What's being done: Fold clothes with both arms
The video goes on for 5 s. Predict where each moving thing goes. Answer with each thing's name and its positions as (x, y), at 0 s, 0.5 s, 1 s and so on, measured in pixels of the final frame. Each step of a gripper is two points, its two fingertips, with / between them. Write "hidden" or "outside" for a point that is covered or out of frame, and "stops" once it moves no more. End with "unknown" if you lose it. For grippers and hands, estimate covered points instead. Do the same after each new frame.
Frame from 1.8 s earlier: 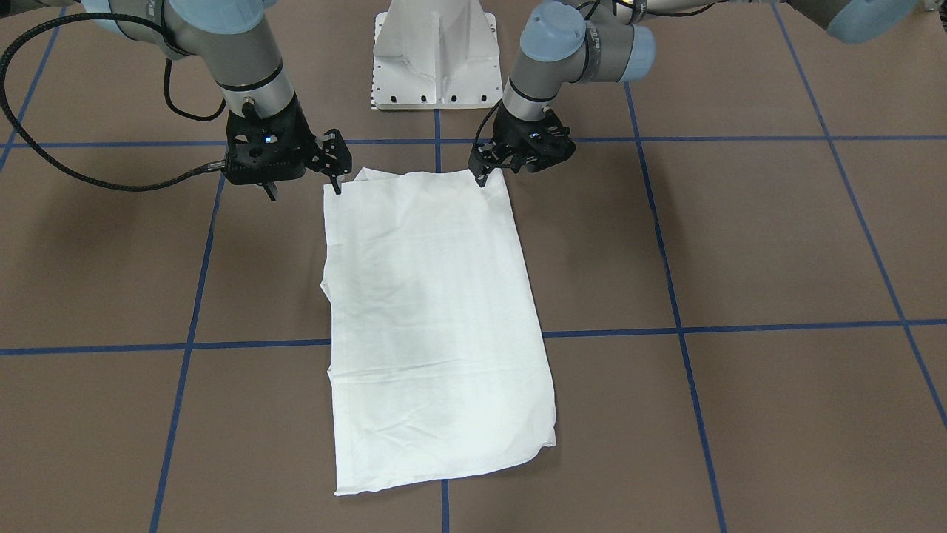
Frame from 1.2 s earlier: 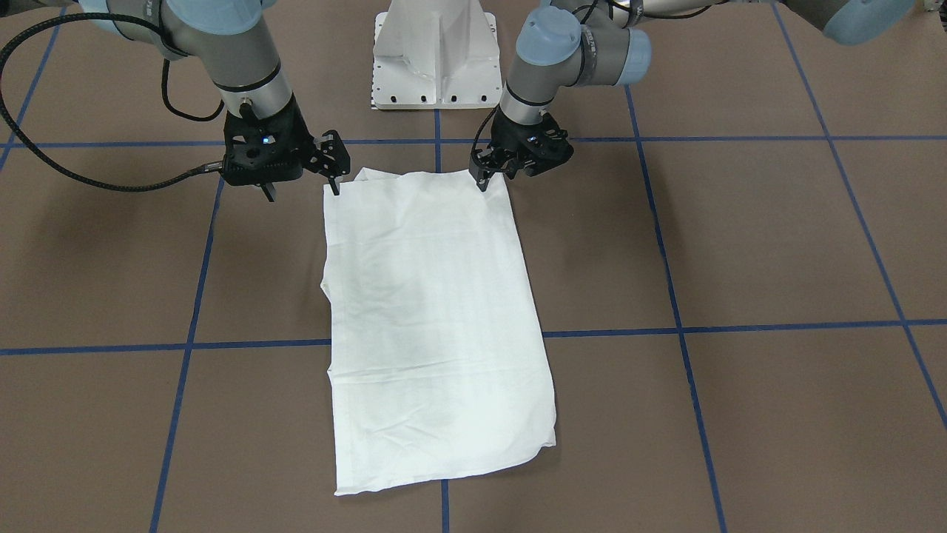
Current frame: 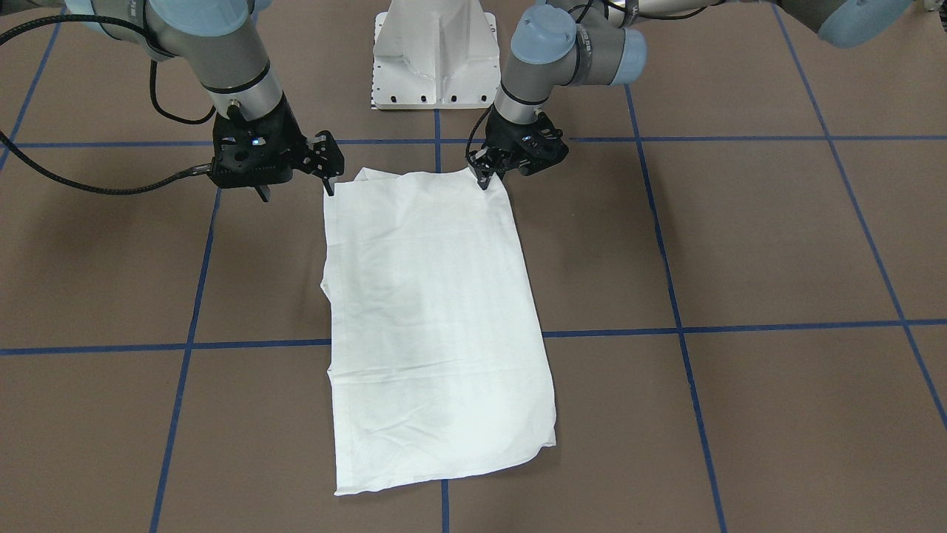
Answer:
robot's right gripper: (329, 193)/(270, 198) (329, 192)/(270, 197) (348, 187)/(295, 179) (366, 188)/(323, 169) (381, 200)/(345, 176) stops

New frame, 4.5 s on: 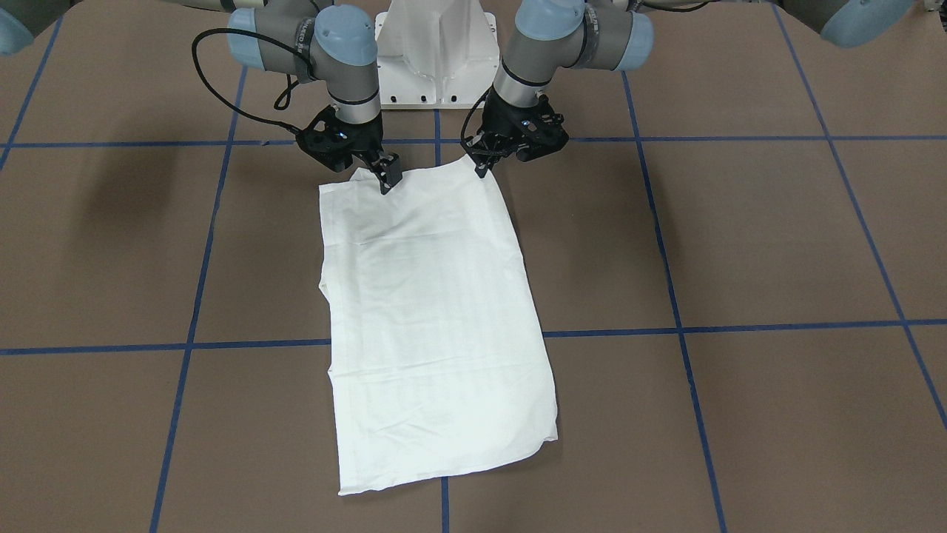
white cloth: (432, 330) (432, 330) (432, 330) (432, 330) (432, 325) (433, 312) (433, 300) (434, 269) (434, 230) (435, 222) (438, 245)
robot's left gripper: (481, 175)/(479, 176) (481, 175)/(479, 176) (481, 175)/(479, 176) (481, 175)/(479, 176) (481, 175)/(479, 176) (480, 174)/(478, 175) (481, 155)/(480, 155) (476, 101)/(474, 102) (486, 64)/(485, 64) (508, 120)/(506, 120) (523, 171)/(521, 171)
robot's right gripper: (384, 192)/(349, 169) (383, 194)/(348, 171) (380, 192)/(354, 175) (375, 188)/(363, 180) (373, 182)/(372, 181) (373, 181)/(372, 181) (376, 163)/(375, 162) (385, 92)/(384, 91) (381, 66)/(380, 66) (380, 121)/(379, 121) (372, 170)/(371, 170)

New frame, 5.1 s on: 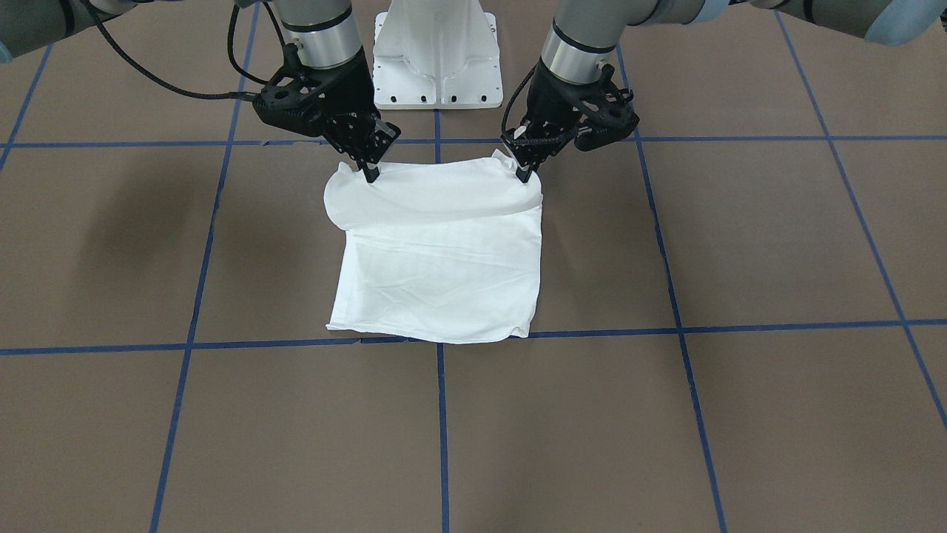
white cloth: (438, 249) (443, 270) (446, 282) (448, 288) (450, 297) stops
robot's left gripper: (524, 179)/(522, 180) (531, 227)/(529, 228) (536, 280)/(534, 280) (531, 316)/(529, 318) (554, 331)/(536, 345) (620, 332)/(581, 361) (767, 320)/(712, 327) outside/(896, 286) outside outside outside
robot's right gripper: (372, 179)/(371, 178) (391, 230)/(390, 229) (397, 285)/(396, 284) (400, 323)/(399, 323) (407, 335)/(386, 321) (413, 343)/(363, 318) (218, 378)/(156, 368) outside outside outside outside

